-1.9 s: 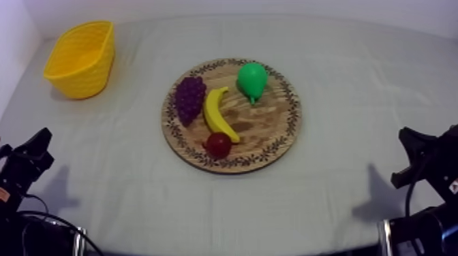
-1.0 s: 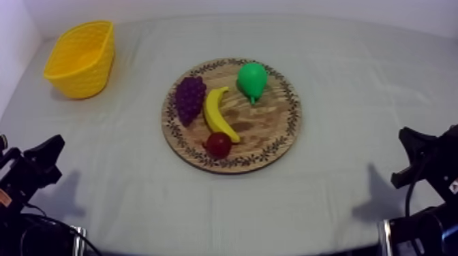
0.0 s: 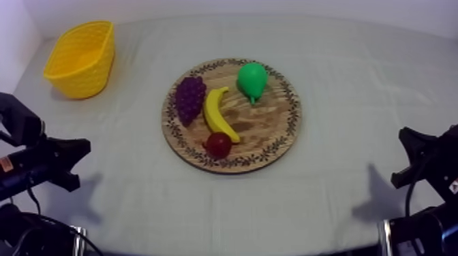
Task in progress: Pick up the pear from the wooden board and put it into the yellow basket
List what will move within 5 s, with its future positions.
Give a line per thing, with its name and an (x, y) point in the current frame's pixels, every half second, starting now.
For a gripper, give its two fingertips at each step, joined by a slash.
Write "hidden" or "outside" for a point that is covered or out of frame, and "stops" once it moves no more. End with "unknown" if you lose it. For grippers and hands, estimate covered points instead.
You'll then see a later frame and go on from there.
robot's left gripper: (87, 147)/(87, 147) (111, 128)/(111, 128) (165, 106)/(165, 106) (199, 74)/(199, 74) (234, 54)/(234, 54) (247, 56)/(249, 56) (235, 58)/(263, 58) (225, 66)/(273, 65) (226, 73)/(271, 71) (227, 79)/(269, 78) (233, 85)/(263, 84)

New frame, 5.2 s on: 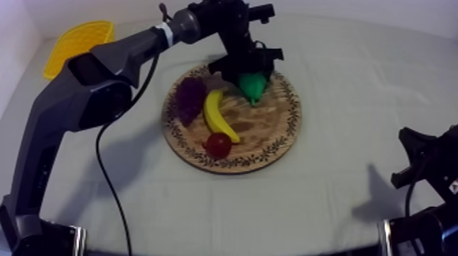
green toy pear: (253, 82) (260, 69) (225, 46) (174, 20) (121, 8) (67, 11) (60, 22) (71, 39) (79, 52) (80, 56) (78, 60)
robot's left gripper: (235, 85)/(264, 85) (241, 74)/(274, 75) (231, 45)/(270, 46) (180, 22)/(218, 16) (99, 20)/(131, 9) (46, 21)/(73, 7) (47, 30)/(72, 17) (66, 52)/(89, 41) (67, 62)/(96, 48) (62, 59)/(95, 44) (60, 50)/(83, 40)

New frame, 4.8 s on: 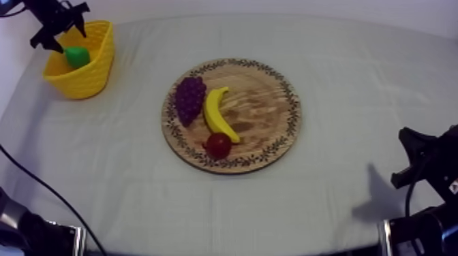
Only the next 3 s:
green toy pear: (78, 58) (78, 63) (79, 68) stops
robot's left gripper: (61, 54)/(88, 42) (53, 41)/(67, 34) (37, 38)/(39, 37) (30, 69)/(30, 69) (34, 110)/(35, 110) (47, 142)/(48, 142) (47, 142)/(47, 142)

